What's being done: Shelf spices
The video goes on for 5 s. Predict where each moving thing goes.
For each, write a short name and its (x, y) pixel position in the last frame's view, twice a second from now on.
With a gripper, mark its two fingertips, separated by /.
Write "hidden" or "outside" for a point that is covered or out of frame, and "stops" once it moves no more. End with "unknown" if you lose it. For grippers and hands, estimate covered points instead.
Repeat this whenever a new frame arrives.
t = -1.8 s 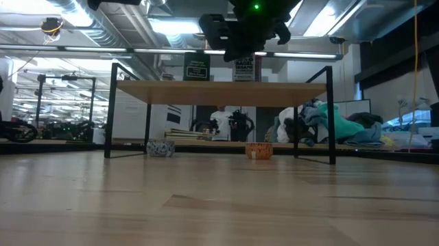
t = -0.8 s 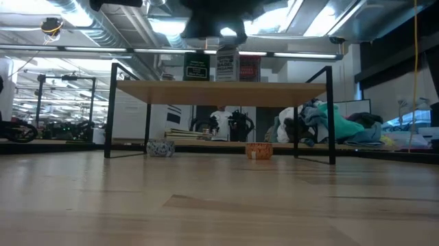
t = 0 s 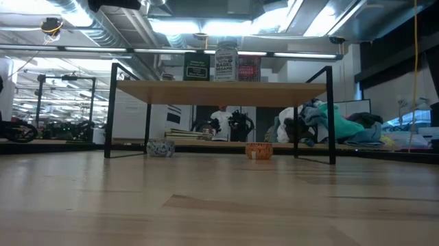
robot's right gripper: outside (262, 27)/(262, 27) (259, 48)/(259, 48) (258, 67)/(258, 67) (251, 70)/(251, 70) (246, 72)/(246, 72) (243, 73)/(243, 73) (238, 55)/(238, 55) (212, 4)/(212, 4) (196, 49)/(196, 49) (203, 66)/(203, 66)

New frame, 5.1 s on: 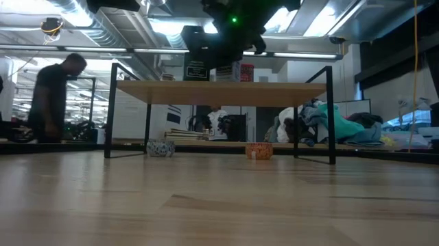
bagel sesame seasoning jar: (228, 61) (239, 62) (244, 63) (255, 63) (263, 64) stops
robot's left gripper: (140, 8)/(140, 8) (140, 8)/(140, 8) (139, 11)/(139, 11) (139, 11)/(139, 11) (139, 11)/(139, 11) (139, 11)/(139, 11) (139, 11)/(139, 11) (139, 11)/(139, 11) (139, 11)/(139, 11) outside (193, 4)/(193, 4)
robot's right gripper: (207, 67)/(207, 67) (219, 72)/(219, 72) (232, 77)/(232, 77) (244, 85)/(244, 85) (246, 87)/(246, 87) (206, 71)/(206, 71) (192, 76)/(192, 76) (193, 74)/(193, 74) (189, 70)/(189, 70) outside outside

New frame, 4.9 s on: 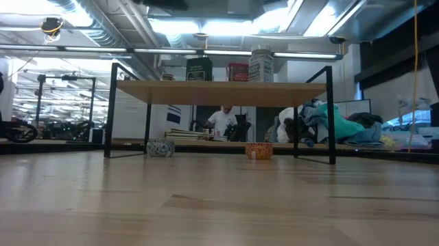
green black pepper tin: (199, 71) (199, 71) (199, 71) (197, 70) (199, 74) (201, 80) (202, 82) (202, 82) (204, 82) stops
robot's left gripper: (186, 5)/(187, 5) (194, 9)/(196, 11) (201, 46)/(200, 51) (197, 64)/(192, 63) (201, 64)/(196, 63) (201, 69)/(200, 66) (199, 83)/(202, 82) (201, 87)/(204, 84) (210, 71)/(211, 67) (199, 68)/(199, 68) (197, 71)/(195, 68)

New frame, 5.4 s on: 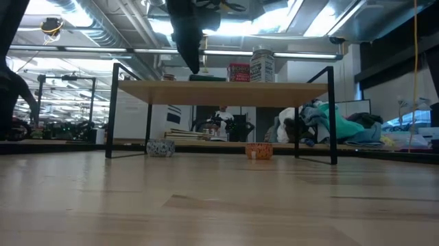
green black pepper tin: (206, 81) (206, 81) (206, 81) (206, 80) (201, 76) (196, 65) (180, 27) (165, 3) hidden hidden hidden
wooden shelf with black frame: (222, 105) (222, 105) (222, 105) (221, 105) (216, 105) (213, 105) stops
robot's left gripper: (197, 73)/(197, 71) (196, 73)/(200, 69) (199, 74)/(204, 67) (196, 94)/(199, 90) (188, 93)/(190, 91) (184, 74)/(188, 68) (180, 32)/(192, 5) outside outside outside outside

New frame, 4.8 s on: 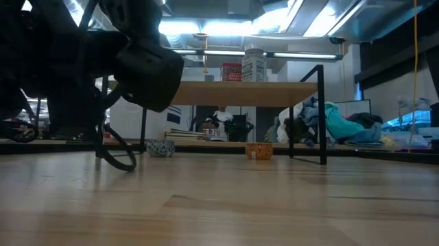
robot's left gripper: outside outside outside outside (116, 97)/(104, 59) outside outside (46, 98)/(46, 98) (45, 94)/(45, 94) (38, 107)/(38, 107) outside

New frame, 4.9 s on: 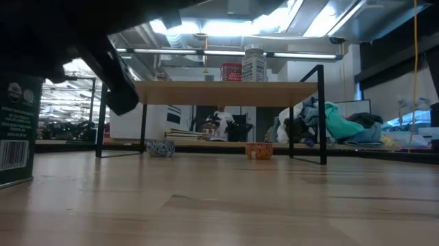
green black pepper tin: (5, 119) (36, 124) (67, 129) (81, 131) (83, 131) (83, 131) (83, 131) (85, 127) (97, 108) (170, 10) (182, 52)
robot's left gripper: (7, 103)/(7, 103) outside outside outside (60, 18)/(19, 6) (79, 77)/(26, 76) (103, 94)/(59, 91) (99, 124)/(61, 121) (97, 102)/(82, 99) outside (179, 45)/(176, 43)
robot's right gripper: outside outside (68, 112)/(69, 112) (102, 99)/(102, 99) outside outside outside outside outside outside outside

